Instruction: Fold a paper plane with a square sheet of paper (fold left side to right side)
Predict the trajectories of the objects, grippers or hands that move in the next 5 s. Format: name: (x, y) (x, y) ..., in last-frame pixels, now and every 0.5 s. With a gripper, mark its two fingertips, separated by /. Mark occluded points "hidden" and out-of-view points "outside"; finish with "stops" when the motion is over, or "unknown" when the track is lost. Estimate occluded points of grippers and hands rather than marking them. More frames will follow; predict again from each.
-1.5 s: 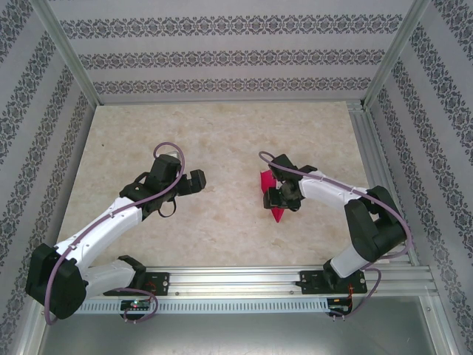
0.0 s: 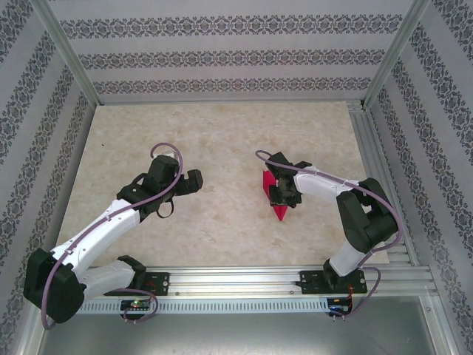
pink paper plane: (278, 192) (273, 188) (269, 185) (262, 183) (253, 182) stops
robot's left gripper: (171, 183)/(196, 177) (171, 183)/(196, 178) (168, 181)/(193, 176) (163, 182)/(190, 177) (163, 182)/(190, 178) (163, 182)/(190, 178) (163, 182)/(190, 178) (160, 183)/(187, 178) (136, 171)/(165, 163) (120, 178)/(149, 170) (124, 178)/(152, 173)
robot's right gripper: (275, 203)/(283, 203) (277, 204)/(281, 204) (274, 196)/(274, 196) (253, 194)/(253, 194) (250, 191)/(250, 191) (250, 192)/(251, 192) (249, 192)/(255, 191) (249, 178)/(262, 177) (307, 161)/(335, 166) (324, 169)/(349, 176) (313, 154)/(339, 158)

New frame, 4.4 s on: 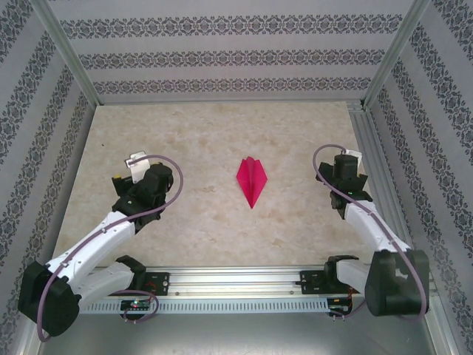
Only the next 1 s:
robot's left gripper: (121, 176)/(150, 166) (122, 180)/(150, 174) (138, 168)/(165, 168)
robot's right gripper: (326, 167)/(352, 175) (316, 157)/(342, 161) (313, 155)/(338, 158)

